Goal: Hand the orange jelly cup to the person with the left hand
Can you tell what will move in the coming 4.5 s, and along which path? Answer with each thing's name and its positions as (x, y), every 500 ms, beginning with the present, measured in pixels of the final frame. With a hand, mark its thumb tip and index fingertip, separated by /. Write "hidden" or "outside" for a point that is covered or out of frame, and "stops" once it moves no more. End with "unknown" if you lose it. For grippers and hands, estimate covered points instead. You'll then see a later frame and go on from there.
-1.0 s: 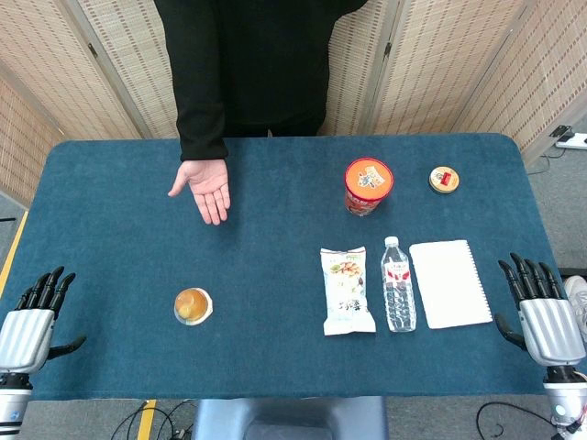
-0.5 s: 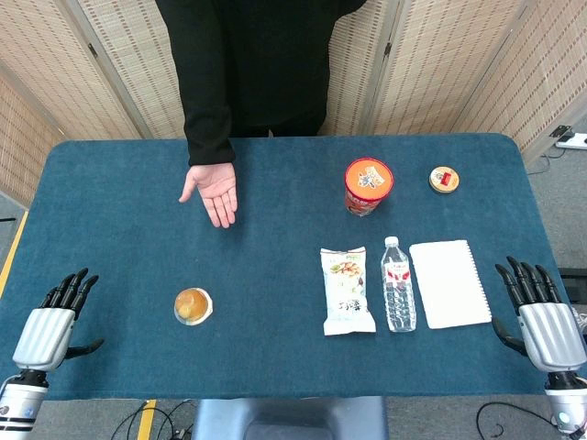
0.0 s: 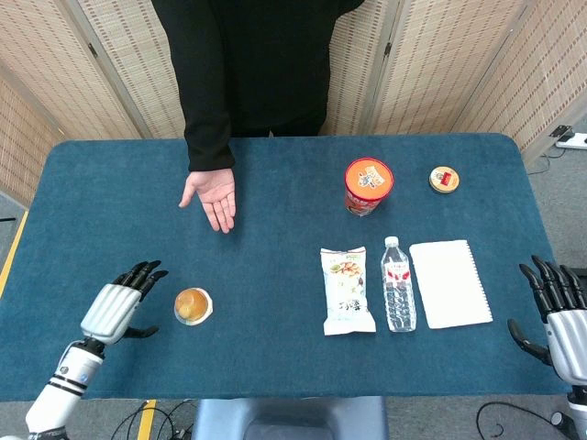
orange jelly cup: (193, 306) (193, 306) (192, 307) (190, 307) (192, 296) (216, 268) (228, 240) (223, 221) (216, 217) (214, 214)
left robot hand: (158, 328)/(168, 271) (183, 324)/(196, 279) (194, 324)/(204, 287) (193, 321)/(199, 291) (196, 309)/(200, 279) (220, 283)/(225, 250) (230, 257)/(244, 216) (225, 249)/(248, 191) (196, 288)/(211, 223) (96, 320)/(80, 256)
right robot hand: (510, 320)/(520, 265) (526, 324)/(544, 269) (536, 330)/(559, 274) (539, 332)/(563, 276) (540, 332)/(565, 276) (539, 329)/(560, 273) (539, 328)/(560, 272) (534, 324)/(553, 268) (522, 325)/(534, 270) (499, 321)/(503, 267)
human hand: (180, 205)/(216, 230) (182, 211)/(219, 235) (182, 214)/(219, 238) (179, 214)/(217, 239) (175, 217)/(214, 243) (173, 223)/(212, 249) (179, 225)/(218, 251) (183, 223)/(222, 249) (179, 221)/(217, 245) (175, 215)/(213, 240)

